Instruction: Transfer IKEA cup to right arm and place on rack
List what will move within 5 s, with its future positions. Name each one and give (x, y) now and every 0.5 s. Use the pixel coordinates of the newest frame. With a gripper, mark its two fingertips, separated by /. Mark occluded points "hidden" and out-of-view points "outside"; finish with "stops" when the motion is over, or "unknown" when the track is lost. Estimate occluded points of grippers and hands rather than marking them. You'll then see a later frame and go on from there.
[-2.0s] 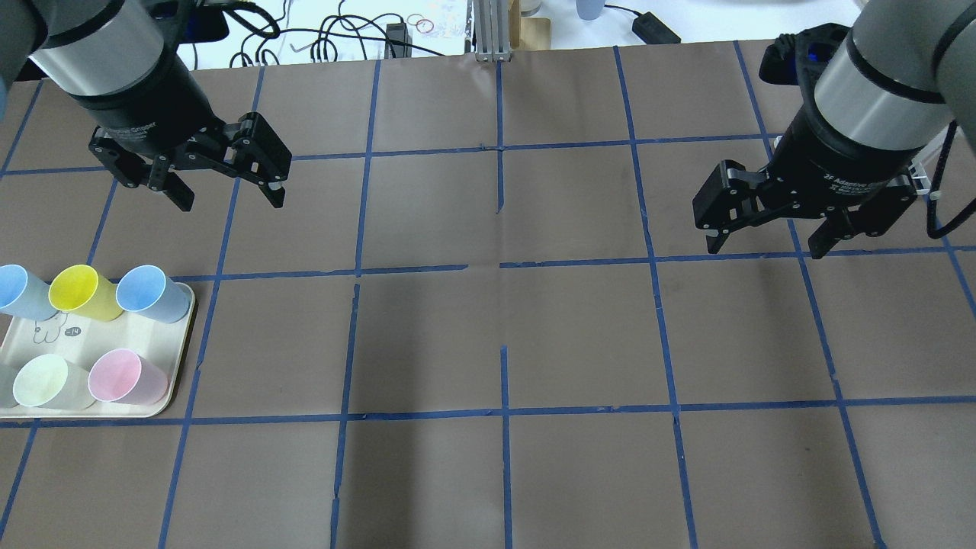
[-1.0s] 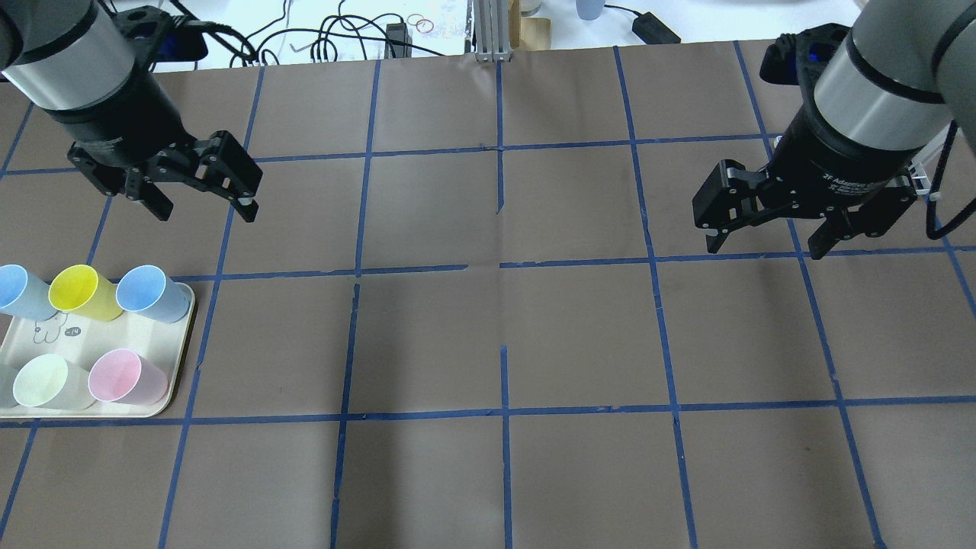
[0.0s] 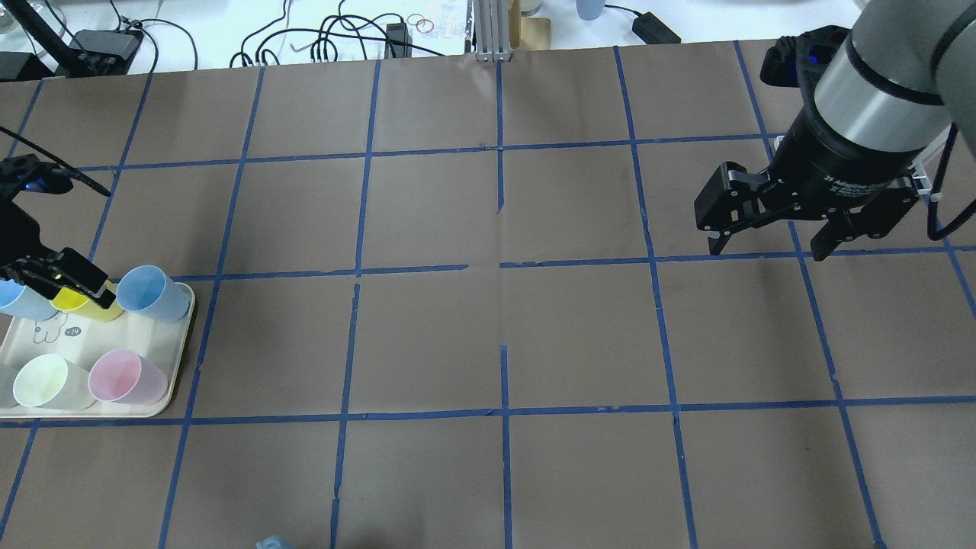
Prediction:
pink plastic cup: (128, 378) (128, 378) (128, 378) (128, 378) (128, 378) (128, 376) (127, 373) (127, 371) (168, 327) (209, 283) (272, 236)
robot's left gripper: (56, 294)/(108, 302) (53, 335)/(101, 347) (66, 342)/(113, 358) (80, 351)/(124, 370) (89, 351)/(128, 369) (95, 353)/(125, 368) (110, 361)/(119, 366) (108, 360)/(109, 360) (90, 337)/(91, 337) (154, 297)/(155, 298) (268, 232)/(268, 232)
robot's right gripper: (718, 247)/(812, 252) (715, 244)/(808, 250) (712, 238)/(805, 244) (637, 207)/(717, 227) (580, 169)/(644, 206) (554, 137)/(596, 196) (539, 101)/(558, 174) (537, 95)/(544, 168) (539, 86)/(536, 165) stops

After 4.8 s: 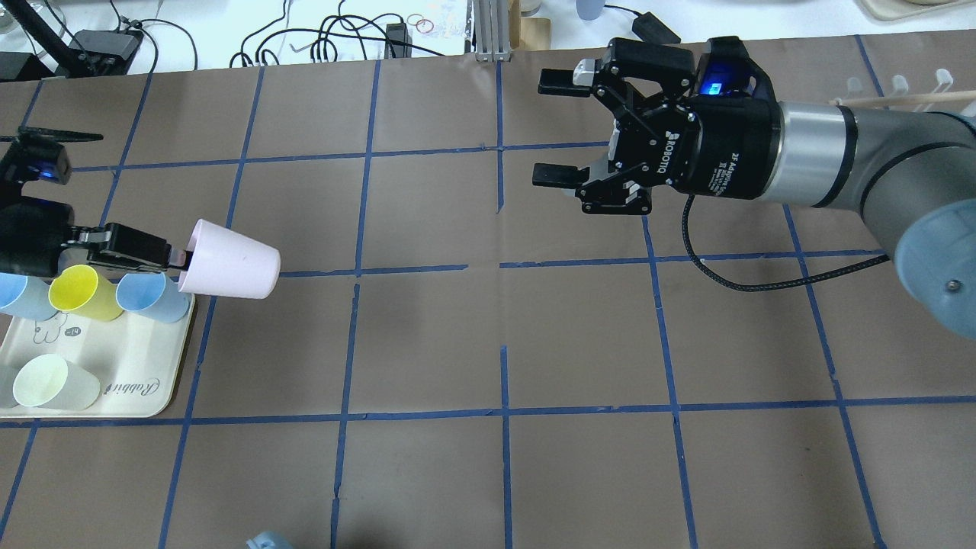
pink plastic cup: (230, 261) (317, 210) (403, 159) (465, 125) (492, 117) (502, 122) (505, 124) (513, 114) (561, 123) (623, 138) (694, 150)
robot's left gripper: (210, 265)/(210, 265) (329, 197)/(329, 197) (424, 157)/(424, 156) (464, 135)/(464, 133) (475, 138)/(475, 137) (488, 145)/(488, 144) (490, 147)/(490, 145) (489, 158)/(487, 134) (464, 165)/(457, 103) (434, 203)/(451, 149) (370, 231)/(413, 203)
robot's right gripper: (539, 85)/(534, 170) (543, 71)/(533, 155) (543, 69)/(533, 154) (544, 66)/(533, 153) (543, 62)/(531, 155) (539, 66)/(528, 155) (529, 77)/(522, 143) (534, 69)/(527, 135) (567, 63)/(559, 128) (629, 62)/(625, 125) (701, 129)/(727, 172)

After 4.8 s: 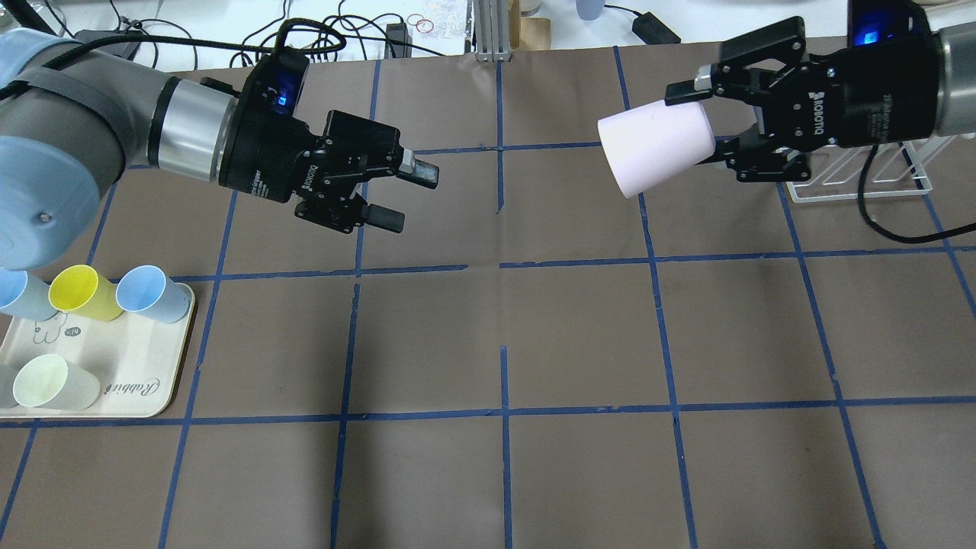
pink plastic cup: (656, 146) (736, 154) (817, 161) (863, 155) (876, 144) (890, 133) (889, 130) (888, 128) (885, 134) (883, 139) (876, 148)
robot's left gripper: (405, 221)/(437, 180) (326, 229)/(378, 211) (253, 190)/(323, 189) (229, 150)/(309, 156) (186, 156)/(263, 154) (186, 174)/(263, 169) (197, 174)/(274, 170) (212, 183)/(288, 180) (213, 159)/(292, 155) (212, 149)/(292, 147) (193, 158)/(272, 158)
robot's right gripper: (662, 97)/(674, 151) (753, 153)/(793, 182) (828, 158)/(880, 165) (843, 128)/(894, 130) (876, 115)/(925, 113) (877, 109)/(925, 106) (875, 106)/(921, 102) (874, 107)/(919, 103) (878, 105)/(923, 102) (871, 116)/(914, 113) (864, 125)/(907, 122)

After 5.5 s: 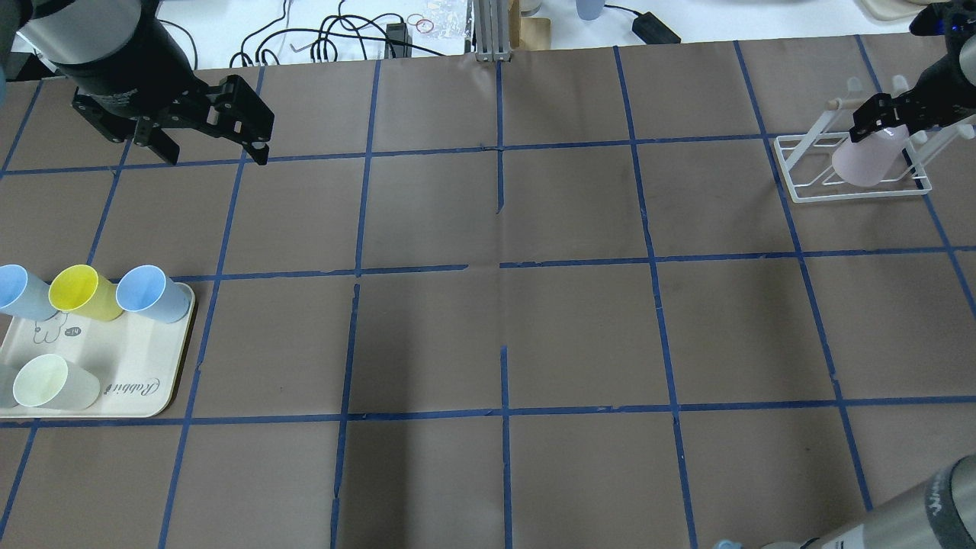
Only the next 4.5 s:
robot's left gripper: (180, 157)/(262, 157) (184, 159)/(265, 159) (198, 165)/(277, 164) (203, 168)/(281, 168) (201, 169)/(279, 169) (200, 167)/(279, 167) (198, 171)/(276, 172) (199, 166)/(276, 166) (210, 168)/(289, 170) (212, 171)/(291, 173)
robot's right gripper: (859, 133)/(900, 130) (855, 137)/(895, 135) (854, 139)/(895, 137) (848, 140)/(901, 138) (863, 137)/(925, 135) (880, 149)/(952, 150) (789, 173)/(871, 172) (713, 202)/(796, 197) (712, 251)/(798, 245) (712, 260)/(800, 254)

